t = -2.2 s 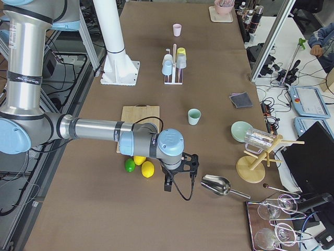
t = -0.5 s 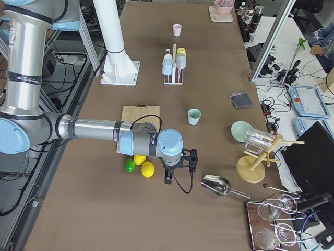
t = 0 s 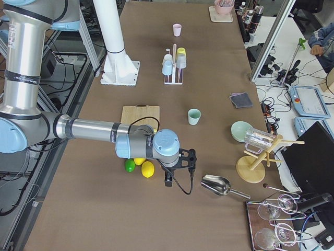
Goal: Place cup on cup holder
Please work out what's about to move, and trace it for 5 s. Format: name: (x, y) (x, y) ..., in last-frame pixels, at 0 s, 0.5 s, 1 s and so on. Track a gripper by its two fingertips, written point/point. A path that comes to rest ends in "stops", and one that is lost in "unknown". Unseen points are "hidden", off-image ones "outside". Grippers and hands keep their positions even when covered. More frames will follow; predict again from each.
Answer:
robot's right gripper: (172, 161)/(170, 181) (179, 157)/(180, 176) (193, 140)/(198, 155) (201, 115)/(208, 128) (198, 103)/(205, 114) (198, 98)/(206, 107) (203, 96)/(212, 105) (204, 97)/(214, 104) (195, 100)/(205, 108) (196, 105)/(208, 112) (195, 107)/(207, 113)

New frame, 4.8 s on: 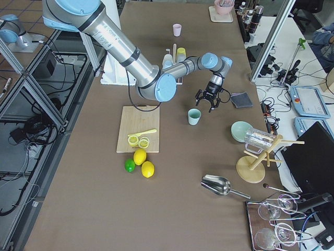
robot's left gripper: outside outside outside outside/(196, 3) (200, 1)/(197, 6) (198, 10)/(194, 15) (198, 17)/(194, 22) (193, 23)/(190, 29) (189, 26)/(185, 31) (186, 28)/(183, 33) (182, 31)/(180, 36)
robot's right gripper: (196, 106)/(208, 112) (194, 109)/(206, 114) (191, 110)/(204, 115) (189, 113)/(202, 118) (189, 114)/(202, 118) (187, 117)/(200, 120) (187, 119)/(200, 122) (185, 120)/(199, 123) (184, 122)/(198, 125) stops

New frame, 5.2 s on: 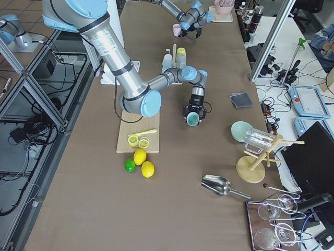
mint green cup: (193, 118) (196, 117) (199, 115) (201, 113) (201, 111) (200, 109) (199, 107) hidden hidden hidden (191, 60)
pink cup: (177, 30) (177, 30) (177, 30) (177, 29) (179, 25) (181, 21) (184, 18) (187, 14) (190, 11) (193, 11) (196, 12)
robot's left gripper: (181, 32)/(179, 37) (180, 32)/(177, 37) (179, 31)/(176, 36) (179, 31)/(176, 36) (177, 32)/(175, 35) (180, 27)/(178, 30) (185, 20)/(183, 24) (191, 15)/(188, 18) (195, 14)/(191, 17) (201, 15)/(196, 18) (202, 13)/(197, 14)
robot's right gripper: (186, 124)/(197, 126) (189, 123)/(199, 125) (194, 121)/(205, 123) (195, 118)/(206, 120) (194, 110)/(205, 114) (197, 107)/(207, 111) (194, 103)/(204, 109) (192, 90)/(201, 97) (191, 79)/(200, 85) (191, 67)/(199, 74) (188, 52)/(196, 59)

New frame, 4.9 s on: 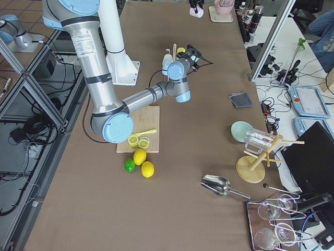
mint green cup: (192, 61) (191, 56) (190, 52) (189, 50) (186, 54) (186, 54) (187, 55) (188, 56) (187, 56) (186, 57) (184, 58)
pink cup: (196, 11) (194, 13) (191, 15) (188, 18) (185, 24) (181, 25) (177, 27) (171, 32) (167, 37) (168, 39) (169, 42)
robot's left gripper: (202, 13)/(197, 15) (201, 10)/(196, 11) (199, 11)/(193, 10) (194, 20)/(188, 19) (191, 23)/(183, 24) (189, 21)/(181, 23) (184, 25)/(175, 25) (177, 30)/(169, 30) (172, 35)/(164, 36) (172, 38)/(164, 40) (174, 39)/(167, 40)
robot's right gripper: (188, 55)/(196, 62) (187, 46)/(195, 51) (188, 44)/(197, 47) (185, 49)/(193, 52) (182, 52)/(190, 56) (182, 53)/(190, 57) (183, 54)/(192, 57) (184, 55)/(193, 58) (184, 55)/(192, 58) (182, 56)/(190, 59) (181, 56)/(189, 59)

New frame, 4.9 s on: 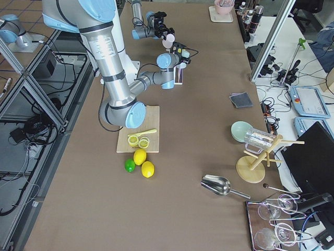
mint green cup: (184, 58) (184, 62) (183, 66) (183, 67) (183, 67) (183, 67) (183, 67) hidden hidden hidden (183, 67)
pink cup: (169, 41) (169, 42) (169, 43) (169, 45) (169, 46) hidden hidden hidden (167, 53) stops
robot's left gripper: (174, 39)/(166, 41) (175, 40)/(168, 42) (175, 41)/(168, 43) (175, 42)/(168, 44) (175, 44)/(168, 46) (176, 42)/(166, 45) (178, 34)/(168, 38) (192, 31)/(183, 35) (205, 28)/(197, 34) (201, 24)/(195, 28) (194, 21)/(190, 26)
robot's right gripper: (181, 56)/(189, 59) (181, 55)/(189, 58) (179, 54)/(190, 59) (179, 54)/(190, 59) (179, 52)/(189, 57) (175, 45)/(185, 51) (175, 51)/(186, 57) (181, 72)/(190, 80) (190, 99)/(196, 110) (191, 147)/(188, 162) (180, 177)/(171, 194)

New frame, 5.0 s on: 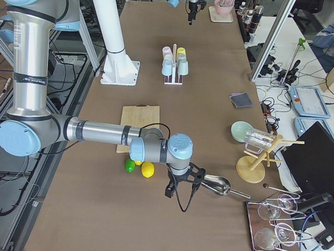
robot's left gripper: (194, 21)/(190, 26) (189, 13)/(188, 18) (186, 1)/(184, 6) outside/(182, 1) stops
robot's right gripper: (180, 177)/(172, 193) (183, 170)/(179, 188) (183, 167)/(182, 186) (184, 166)/(182, 184) stops

